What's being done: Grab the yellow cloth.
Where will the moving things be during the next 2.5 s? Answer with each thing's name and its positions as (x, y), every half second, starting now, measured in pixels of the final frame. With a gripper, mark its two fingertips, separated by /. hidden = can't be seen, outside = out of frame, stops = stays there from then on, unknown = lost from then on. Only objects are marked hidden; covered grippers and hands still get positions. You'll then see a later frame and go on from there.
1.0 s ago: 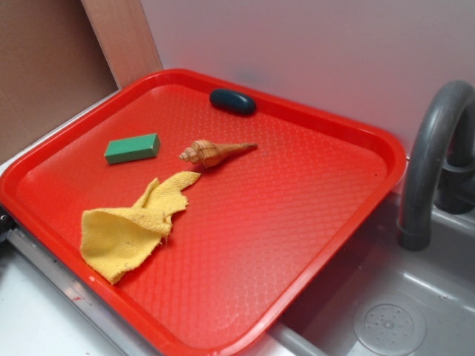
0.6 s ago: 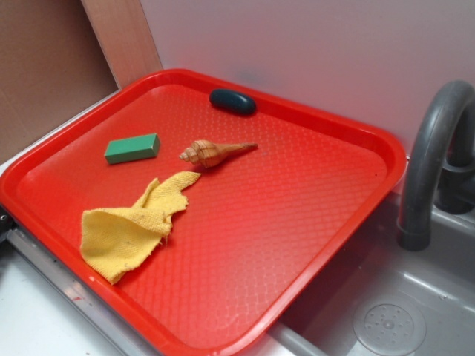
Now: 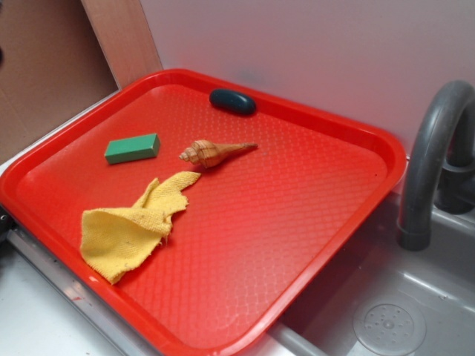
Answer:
yellow cloth: (134, 225) (134, 225) (134, 225) (136, 228) (122, 198) (60, 87)
robot's right gripper: outside (57, 116)/(75, 114) (100, 180)/(117, 191) (110, 218)/(123, 235) (90, 169)/(96, 177) outside/(6, 42)

